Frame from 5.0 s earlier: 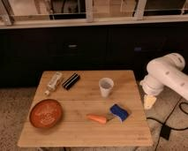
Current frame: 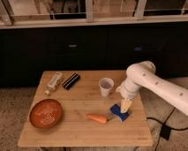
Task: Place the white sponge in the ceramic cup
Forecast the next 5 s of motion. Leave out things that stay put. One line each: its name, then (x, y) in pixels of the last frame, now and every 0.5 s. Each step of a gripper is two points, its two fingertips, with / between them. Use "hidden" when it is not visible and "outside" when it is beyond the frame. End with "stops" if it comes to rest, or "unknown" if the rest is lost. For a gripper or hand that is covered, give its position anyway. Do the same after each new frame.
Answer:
robot's right gripper: (121, 111)/(116, 94) (119, 108)/(116, 97) (120, 111)/(114, 93) (120, 111)/(115, 93) (123, 117)/(119, 98) (123, 119)/(121, 100) (117, 121)/(117, 103) (112, 123)/(114, 106) stops

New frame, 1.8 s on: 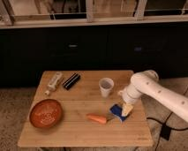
blue and white sponge: (119, 113) (119, 113) (119, 113) (119, 113) (119, 113) (119, 113) (119, 113) (119, 112) (119, 109) (119, 107) (119, 105)
robot's right gripper: (122, 115)/(117, 96) (123, 118)/(120, 99) (121, 120)/(120, 102) (114, 123)/(115, 105) (112, 122)/(115, 105) (112, 122)/(114, 105) (113, 122)/(114, 105) (113, 121)/(115, 104) (113, 121)/(115, 104) (114, 119)/(115, 102) (115, 115)/(115, 102)

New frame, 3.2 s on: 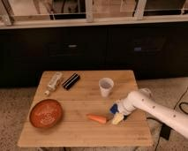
blue and white sponge: (119, 113) (119, 111) (119, 109) (119, 106) (119, 104) (119, 102) (119, 100) (119, 98) (119, 96) (119, 94) (119, 92)
robot's right gripper: (113, 122)/(115, 105) (113, 121)/(115, 104) (114, 120)/(115, 103) (114, 119)/(115, 102) (115, 114)/(116, 102) (116, 110)/(116, 102) (117, 102)/(117, 100) (117, 98)/(117, 95) (117, 95)/(117, 93) (117, 93)/(117, 90) (116, 93)/(116, 88)

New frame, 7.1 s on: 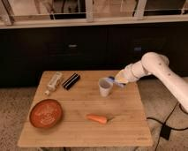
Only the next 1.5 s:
blue and white sponge: (116, 82) (114, 81) (111, 81) (109, 81)
robot's right gripper: (115, 81)/(115, 80) (109, 81)/(108, 80) (108, 83)/(108, 77) (107, 84)/(107, 75)

